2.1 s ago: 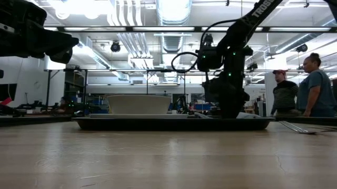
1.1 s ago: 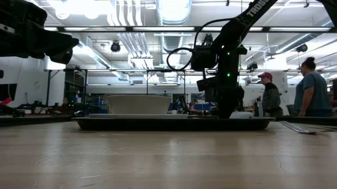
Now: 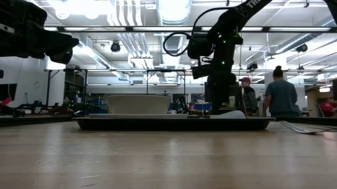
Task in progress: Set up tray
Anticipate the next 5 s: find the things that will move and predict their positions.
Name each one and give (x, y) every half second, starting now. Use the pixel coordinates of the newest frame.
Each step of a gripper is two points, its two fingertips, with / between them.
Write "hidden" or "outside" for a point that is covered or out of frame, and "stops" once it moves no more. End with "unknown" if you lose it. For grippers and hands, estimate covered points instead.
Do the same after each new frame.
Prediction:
robot's right gripper: (214, 111)/(213, 110) (221, 113)/(228, 113) (227, 123)/(234, 122) (227, 124)/(232, 123) (227, 125)/(228, 124) (224, 124)/(226, 123) (224, 117)/(227, 116) (229, 106)/(233, 107) (231, 88)/(235, 93) (252, 89)/(258, 95) (280, 91)/(290, 96)

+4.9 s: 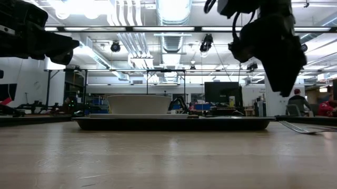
silver fork: (325, 130) (325, 130) (325, 130) (325, 130) (325, 130) (325, 130) (325, 130) (325, 130) (324, 129) (308, 108) (286, 99)
robot's right gripper: (276, 92)/(285, 97) (296, 92)/(306, 98) (333, 96)/outside outside outside outside outside outside outside (324, 107)/(324, 107) (279, 102)/(280, 102)

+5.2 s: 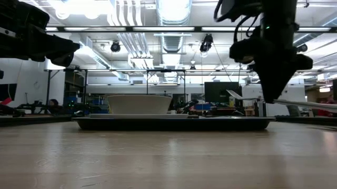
silver fork: (279, 102) (246, 105) (225, 108) (216, 112) (214, 115) (216, 117) stops
robot's right gripper: (269, 103)/(270, 103) (239, 106)/(239, 106) (221, 107)/(221, 107) (214, 112)/(215, 112) (214, 118)/(214, 118) (217, 119)/(218, 119) (218, 121)/(222, 121) (213, 113)/(219, 114) (207, 106)/(211, 107) (219, 102)/(223, 104) (272, 96)/(273, 99)

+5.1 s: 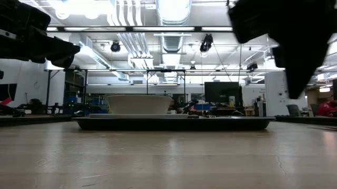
robot's right gripper: (291, 94)/(291, 97) outside outside outside outside outside outside outside outside outside outside

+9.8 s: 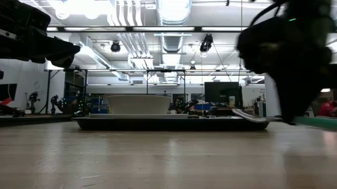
teal-handled spoon: (296, 120) (246, 113) (219, 110) (213, 112) (212, 113) (211, 118) stops
robot's right gripper: (290, 123)/(292, 123) (234, 114)/(236, 115) (211, 108)/(212, 109) (210, 114)/(211, 114) (209, 113)/(210, 113) (209, 120)/(210, 120) (209, 124)/(211, 124) (207, 122)/(211, 123) (210, 118)/(215, 120) (201, 107)/(207, 109) (196, 93)/(200, 94)

